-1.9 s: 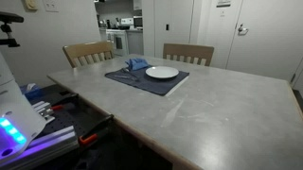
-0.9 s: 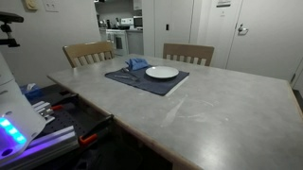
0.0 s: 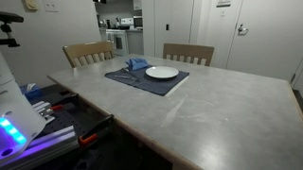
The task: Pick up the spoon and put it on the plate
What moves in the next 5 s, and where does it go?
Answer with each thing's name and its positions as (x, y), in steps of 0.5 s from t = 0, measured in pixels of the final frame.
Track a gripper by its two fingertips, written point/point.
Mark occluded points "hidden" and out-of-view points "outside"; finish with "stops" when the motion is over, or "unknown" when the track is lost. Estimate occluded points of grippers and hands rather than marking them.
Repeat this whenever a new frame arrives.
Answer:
gripper: (105, 2)/(97, 1) (114, 8)/(102, 8) (121, 11)/(105, 11) (121, 11)/(105, 11) (124, 12)/(108, 11) (133, 17)/(116, 17) (141, 23)/(123, 23) (142, 27)/(124, 27) (142, 27)/(124, 27) (140, 30)/(122, 31) (134, 38)/(116, 40)

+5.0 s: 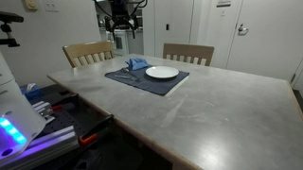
gripper: (134, 38)/(116, 40) (133, 43)/(116, 45) (133, 43)/(116, 45) (135, 45)/(118, 47) (137, 50)/(123, 53) (137, 57)/(123, 60) (135, 63)/(122, 66) (135, 69)/(123, 72) (136, 70)/(124, 73) (137, 70)/(125, 73) (137, 72)/(126, 75)

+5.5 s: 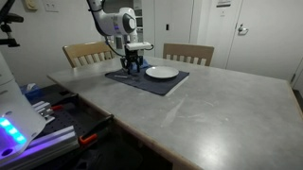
metal spoon: (132, 74) (132, 73) (133, 72) (134, 72) (137, 69) (143, 69) (152, 71) (156, 73) (156, 76) stops
gripper: (138, 72)/(129, 74) (137, 72)/(132, 73) (135, 72)/(134, 72) (135, 72)/(134, 73) (138, 70)/(137, 71) (145, 70)/(144, 70) (153, 72)/(152, 72) (157, 74)/(155, 74) (157, 76)/(156, 76) stops

